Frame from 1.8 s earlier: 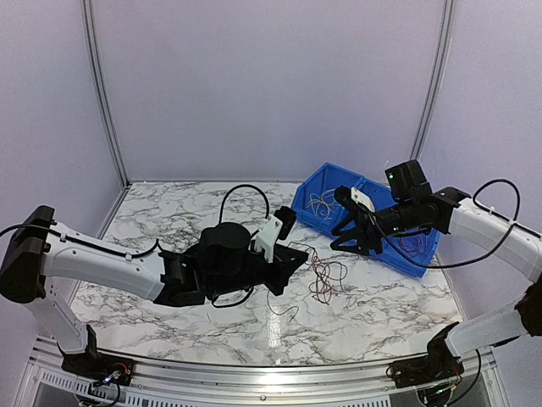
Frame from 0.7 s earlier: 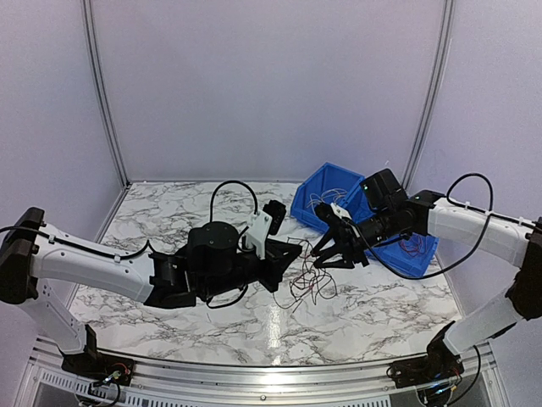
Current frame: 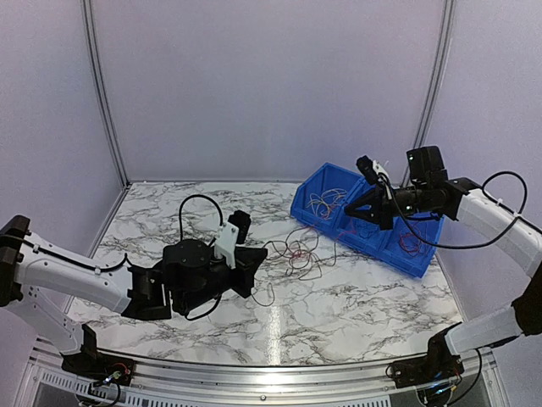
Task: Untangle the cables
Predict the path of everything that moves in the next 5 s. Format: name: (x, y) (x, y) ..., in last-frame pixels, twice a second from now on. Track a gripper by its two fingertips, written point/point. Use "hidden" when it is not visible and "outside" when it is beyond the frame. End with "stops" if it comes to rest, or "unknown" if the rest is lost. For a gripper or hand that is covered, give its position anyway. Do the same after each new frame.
red cable: (315, 247) (313, 212) (394, 219) (402, 187) (420, 177) (429, 199) (413, 232) (411, 240) stops
red cable: (285, 264) (227, 250) (165, 263) (198, 283) (225, 296) (231, 296) (232, 296) (246, 295) (270, 288) (281, 283) (284, 283)
robot's left gripper: (266, 253)/(266, 253) (198, 249)/(198, 249) (141, 251)/(141, 251) (178, 273)/(178, 273) (208, 281)/(209, 281) (213, 280)/(213, 280) (214, 281)/(214, 281) (227, 279)/(227, 279) (257, 267)/(258, 267) (268, 262)/(268, 262) (269, 262)/(269, 262)
robot's right gripper: (346, 211)/(346, 211) (402, 168)/(402, 168) (416, 160)/(416, 160) (422, 141)/(422, 141) (443, 118)/(443, 118) (453, 150)/(453, 150) (424, 207)/(426, 207) (414, 195)/(425, 191) (314, 254)/(312, 237) (289, 261)/(286, 249) (282, 260)/(282, 259)

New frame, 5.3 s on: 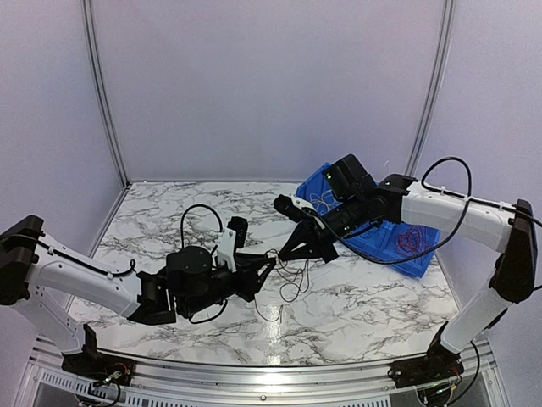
red cable: (285, 283) (266, 265) (263, 238) (305, 184) (358, 138) (380, 148) (398, 164) (421, 184) (419, 202) (415, 220) (412, 233)
robot's left gripper: (267, 258)/(274, 261) (235, 250)/(240, 249) (202, 260)/(213, 257) (193, 264)/(204, 261) (179, 273)/(191, 270) (177, 272)/(189, 269) (176, 274)/(188, 271) (176, 274)/(188, 271) (177, 275)/(190, 271) (179, 275)/(193, 272) (192, 257)/(223, 261)
robot's right gripper: (281, 258)/(281, 258) (283, 258)/(283, 258) (299, 219)/(299, 219) (364, 148)/(363, 148) (435, 75)/(435, 75) (423, 88)/(423, 88) (430, 111)/(430, 111) (446, 126)/(446, 126) (447, 149)/(447, 149) (432, 184)/(434, 183) (419, 194)/(438, 189)

